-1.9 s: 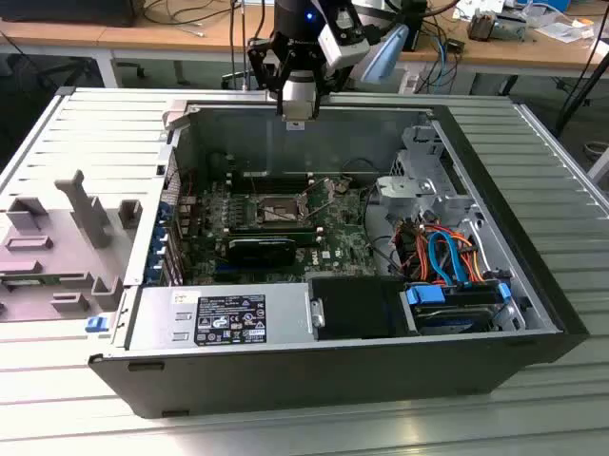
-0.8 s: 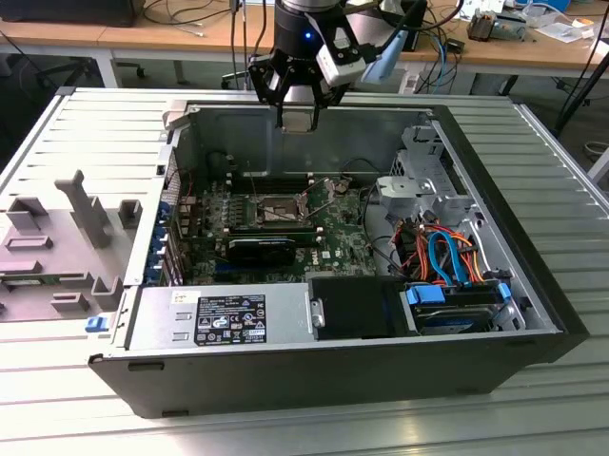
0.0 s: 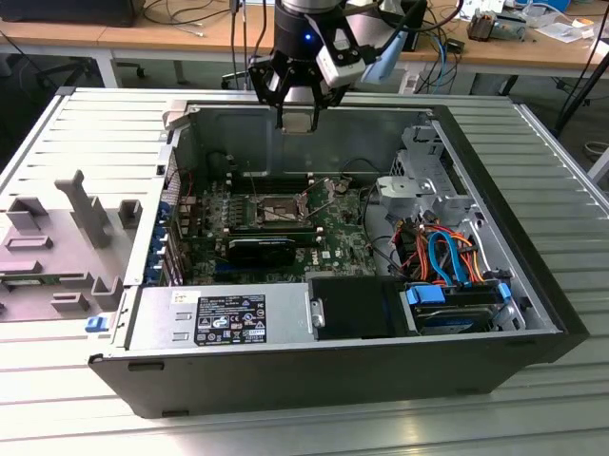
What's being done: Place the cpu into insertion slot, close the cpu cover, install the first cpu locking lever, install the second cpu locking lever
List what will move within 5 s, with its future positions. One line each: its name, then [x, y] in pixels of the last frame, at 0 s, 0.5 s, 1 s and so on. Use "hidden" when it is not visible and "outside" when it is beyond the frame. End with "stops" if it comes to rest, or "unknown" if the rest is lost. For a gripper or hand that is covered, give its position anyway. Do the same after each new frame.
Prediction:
silver cpu chip: [297, 123] [297, 124] [297, 125] [297, 126] [297, 127] [297, 129] [297, 130] [297, 132] stops

